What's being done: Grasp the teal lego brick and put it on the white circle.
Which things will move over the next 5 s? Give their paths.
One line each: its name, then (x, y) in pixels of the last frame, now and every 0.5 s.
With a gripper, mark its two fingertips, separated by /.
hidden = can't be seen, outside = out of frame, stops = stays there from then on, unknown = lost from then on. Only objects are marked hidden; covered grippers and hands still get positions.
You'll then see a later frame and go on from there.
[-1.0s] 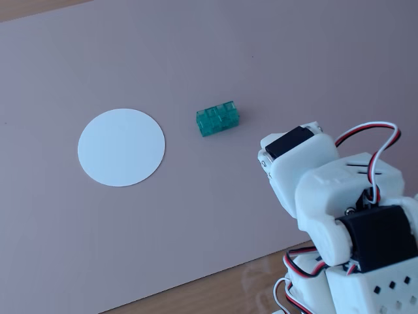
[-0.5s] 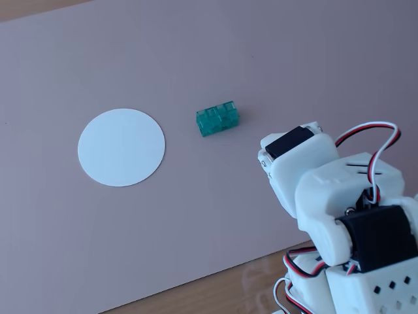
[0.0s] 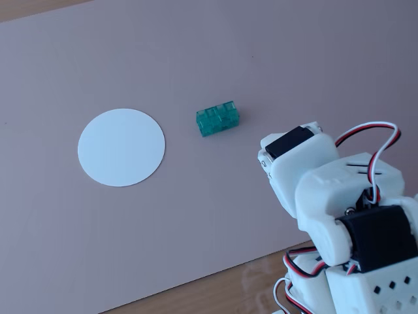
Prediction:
teal lego brick: (217, 118) (217, 118) (217, 118) (217, 118) (219, 120) (224, 125) (203, 98) (165, 52) (115, 118) (120, 151) (116, 152)
gripper: (270, 150)/(270, 150) (269, 150)/(268, 148) (263, 149)/(263, 149) (255, 100)/(255, 100) (245, 85)/(237, 66) (233, 133)/(208, 102) (235, 121)/(229, 111) (173, 53)/(165, 38) (128, 118)/(117, 109) (135, 151)/(123, 143) (123, 135)/(83, 108)

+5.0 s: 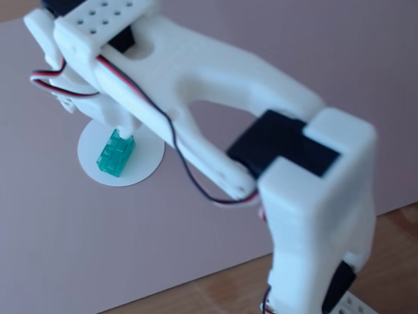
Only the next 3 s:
gripper: (123, 135)/(83, 108) (181, 21)/(181, 21) (269, 61)/(269, 61) (268, 112)/(268, 112) (262, 148)/(261, 147) (255, 155)/(255, 155) (255, 156)/(255, 155)

